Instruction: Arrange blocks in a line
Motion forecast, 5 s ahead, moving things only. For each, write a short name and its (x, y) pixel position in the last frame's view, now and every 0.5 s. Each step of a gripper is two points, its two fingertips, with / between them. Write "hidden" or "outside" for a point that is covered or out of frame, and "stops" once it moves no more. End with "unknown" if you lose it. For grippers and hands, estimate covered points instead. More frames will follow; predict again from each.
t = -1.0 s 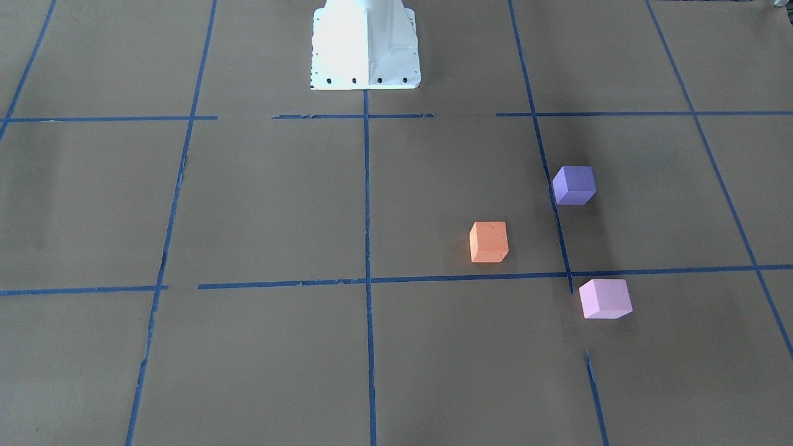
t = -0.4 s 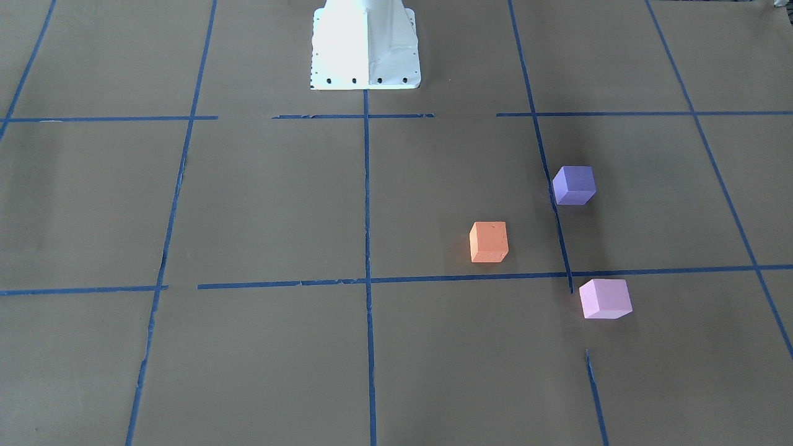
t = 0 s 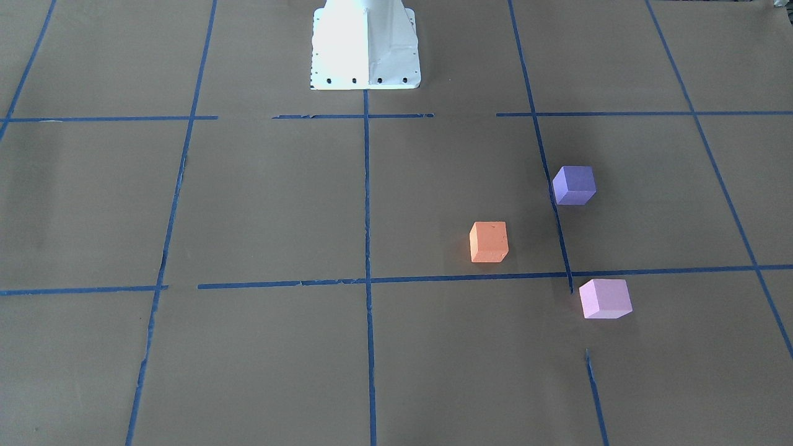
orange block: (488, 242) (488, 242) (488, 242) (488, 242) (488, 242) (505, 246) (524, 250) (548, 246) (571, 241) (589, 238) (589, 238)
robot's left gripper: outside (730, 229)/(679, 216) (576, 235)/(529, 228) (517, 238)/(473, 236) (510, 239)/(469, 239) (506, 242)/(468, 241) (535, 250)/(509, 248) (603, 246)/(576, 245) (602, 240)/(572, 238) (633, 240)/(589, 239) (768, 234)/(711, 231)

